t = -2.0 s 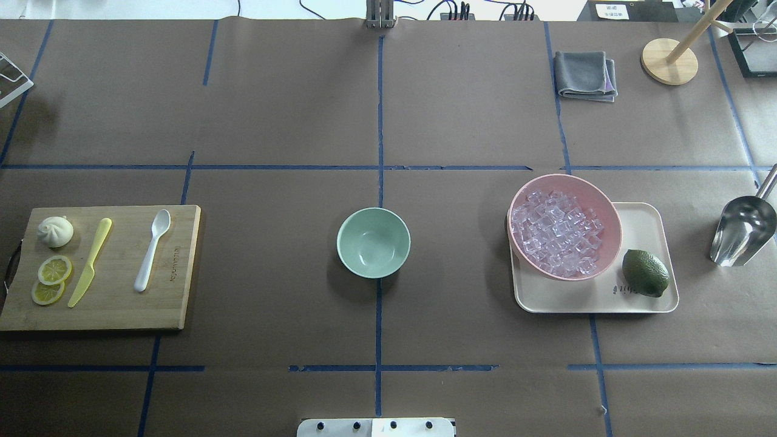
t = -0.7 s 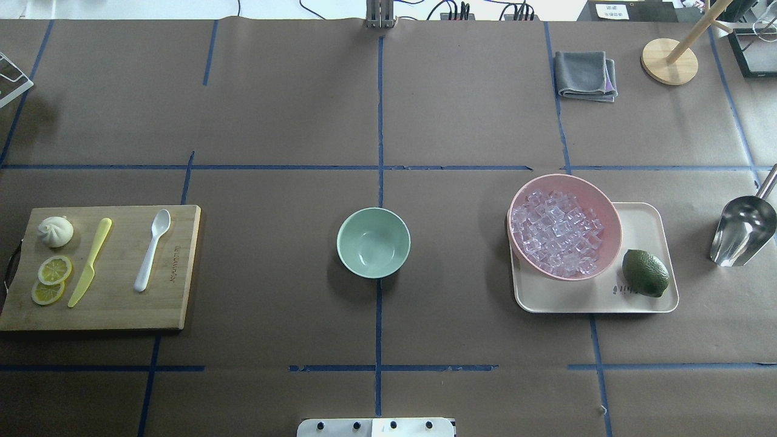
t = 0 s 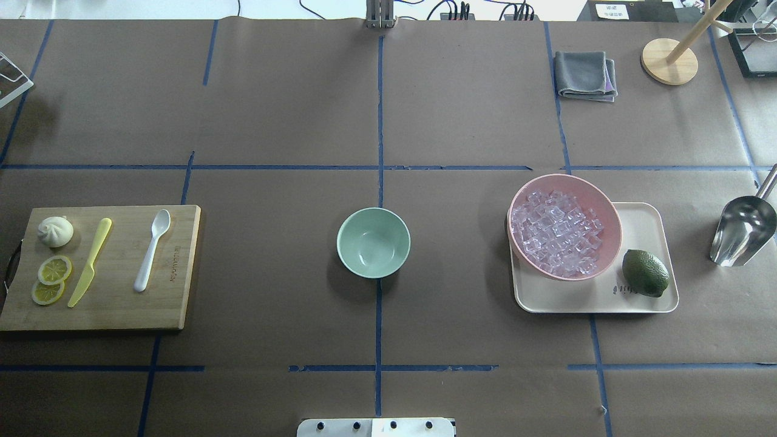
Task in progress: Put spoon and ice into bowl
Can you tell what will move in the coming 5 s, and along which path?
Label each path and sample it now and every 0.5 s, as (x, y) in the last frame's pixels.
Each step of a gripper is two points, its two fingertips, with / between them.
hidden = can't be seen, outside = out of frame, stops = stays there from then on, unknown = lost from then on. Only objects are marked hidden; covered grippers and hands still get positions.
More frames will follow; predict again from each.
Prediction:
white plastic spoon: (153, 248) (153, 248) (153, 248) (153, 248) (153, 248) (153, 248) (155, 247) (159, 245) (223, 243) (291, 241) (350, 247)
robot's left gripper: outside (17, 192)/(57, 202) (84, 219)/(125, 231) (114, 236)/(154, 248) (126, 242)/(166, 253) (133, 243)/(169, 254) (151, 247)/(160, 250) (157, 244)/(163, 246) (188, 231)/(195, 233) (276, 228)/(283, 230) (348, 246)/(355, 247)

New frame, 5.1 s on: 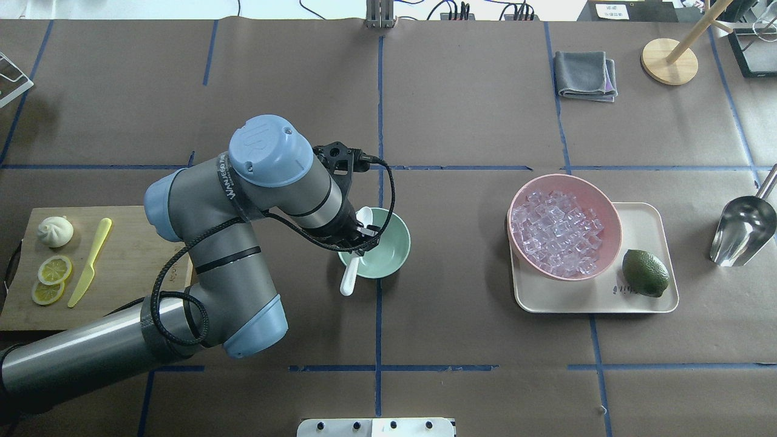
robot's left gripper: (353, 248)/(360, 249) (348, 249)/(379, 254) (296, 231)/(341, 237) (164, 175)/(208, 190) outside outside outside outside stops
robot's right gripper: outside outside outside outside outside outside outside (698, 167)/(743, 152) (600, 200)/(648, 186) (553, 238)/(597, 223) (547, 240)/(586, 226)

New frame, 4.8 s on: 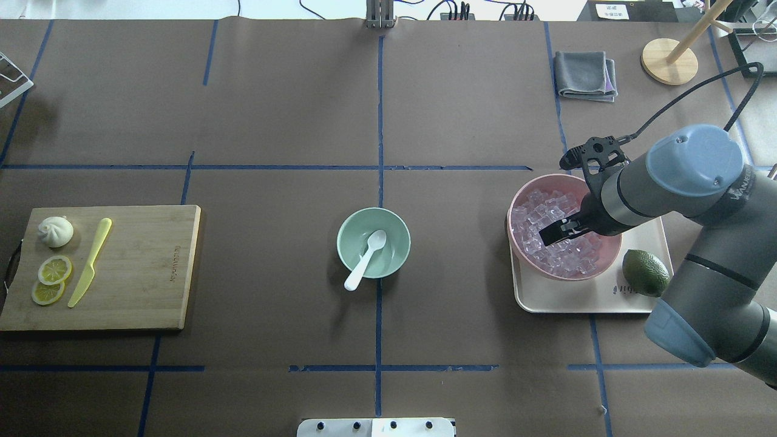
clear ice cube: (546, 228) (546, 228) (546, 228) (546, 228) (546, 228) (544, 226) (534, 214) (494, 203) (426, 214) hidden hidden
robot's right gripper: (547, 240)/(589, 225) (545, 239)/(582, 227) (536, 232)/(570, 222) (539, 232)/(573, 222) (541, 232)/(572, 222) (550, 228)/(561, 225) (537, 218)/(549, 215) (488, 199)/(501, 199) (424, 209)/(438, 210) (366, 224)/(379, 227) (372, 237)/(384, 240)

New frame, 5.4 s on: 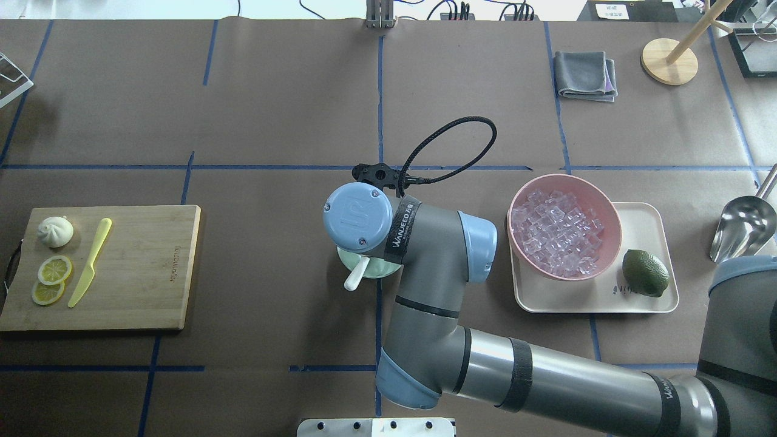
robot's right gripper: (373, 240)/(385, 243) (360, 233)/(395, 238) (381, 185)/(429, 189) (462, 136)/(509, 134) (576, 102)/(624, 96) (715, 125)/(762, 109) outside outside outside stops

